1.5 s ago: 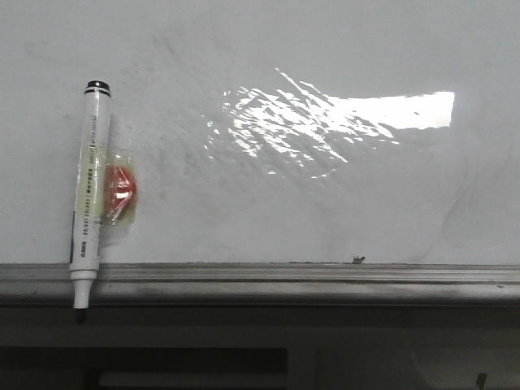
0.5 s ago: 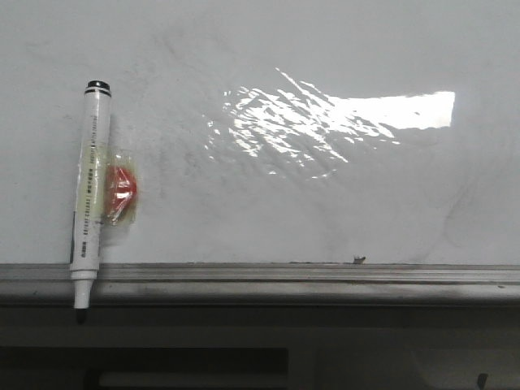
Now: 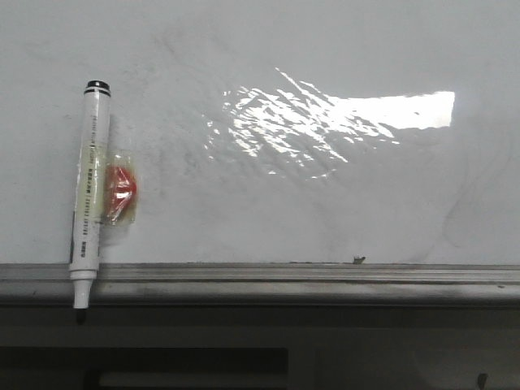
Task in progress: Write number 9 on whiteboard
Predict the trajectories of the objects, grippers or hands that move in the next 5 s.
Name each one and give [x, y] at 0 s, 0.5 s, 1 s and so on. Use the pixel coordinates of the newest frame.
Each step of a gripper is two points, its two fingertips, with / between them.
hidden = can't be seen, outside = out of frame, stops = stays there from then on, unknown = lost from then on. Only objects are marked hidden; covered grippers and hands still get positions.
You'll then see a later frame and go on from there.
white marker with taped red magnet: [91, 197] [91, 197] [91, 197] [91, 197] [91, 197] [91, 197] [114, 152] [131, 94] [115, 113] [144, 127] [201, 131]
left gripper: outside outside outside outside [32, 159]/[1, 180] [96, 207]/[51, 223] [126, 186]/[96, 188] [135, 160]/[115, 143] [99, 189]/[88, 142] [106, 202]/[91, 154] outside
right gripper: outside outside outside outside outside outside outside outside outside [122, 94]/[156, 79] [174, 85]/[209, 73]

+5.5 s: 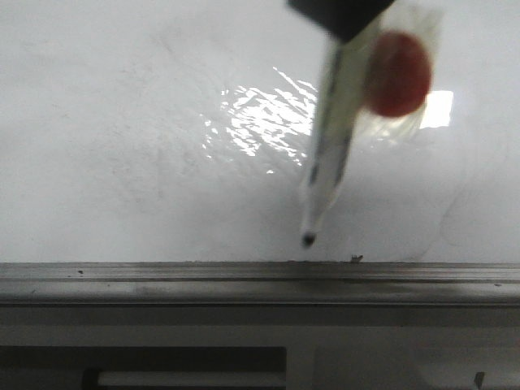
white marker with taped red magnet: [349, 75] hidden [422, 7] [422, 33] [417, 37] [412, 40] [440, 142] [379, 4] [274, 46] [271, 64] [268, 82]
left gripper: outside outside outside outside outside outside outside outside [153, 135]/[183, 65] [188, 143]/[205, 90] [222, 150]/[226, 115]
right gripper: [333, 31]/[362, 20] outside outside outside [433, 15]/[455, 12] outside [439, 142]/[467, 142] outside outside outside outside

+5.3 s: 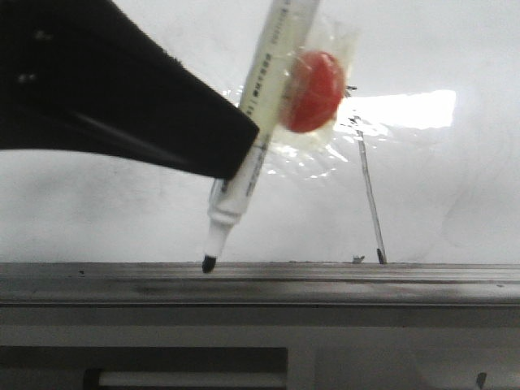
white marker with taped red magnet: [266, 93] [219, 78] [191, 68] [192, 68] [192, 68] [192, 68] [193, 68] [196, 68] stops
left gripper: [244, 154]/[240, 130] [214, 123]/[201, 117] [200, 105]/[178, 112] [207, 107]/[180, 118] [201, 60]/[145, 87] [191, 12]/[108, 53] outside outside outside outside outside

